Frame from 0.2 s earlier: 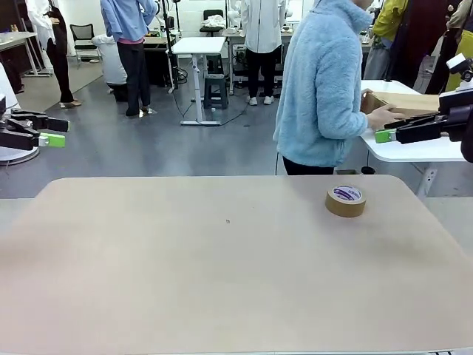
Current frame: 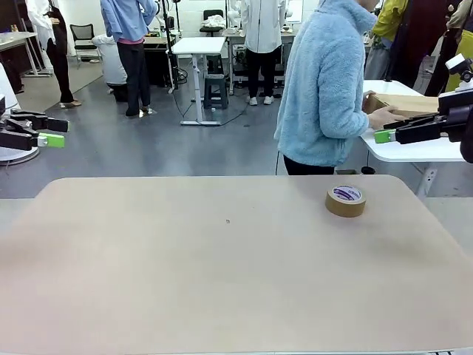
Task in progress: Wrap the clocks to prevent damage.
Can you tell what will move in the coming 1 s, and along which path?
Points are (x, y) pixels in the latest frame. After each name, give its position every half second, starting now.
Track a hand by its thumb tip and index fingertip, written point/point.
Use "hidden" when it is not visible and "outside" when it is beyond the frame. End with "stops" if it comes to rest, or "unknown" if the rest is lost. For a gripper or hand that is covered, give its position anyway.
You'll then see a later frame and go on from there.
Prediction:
hand on the right: (398, 108)/(408, 118) (392, 117)/(397, 130) (394, 118)/(397, 131)

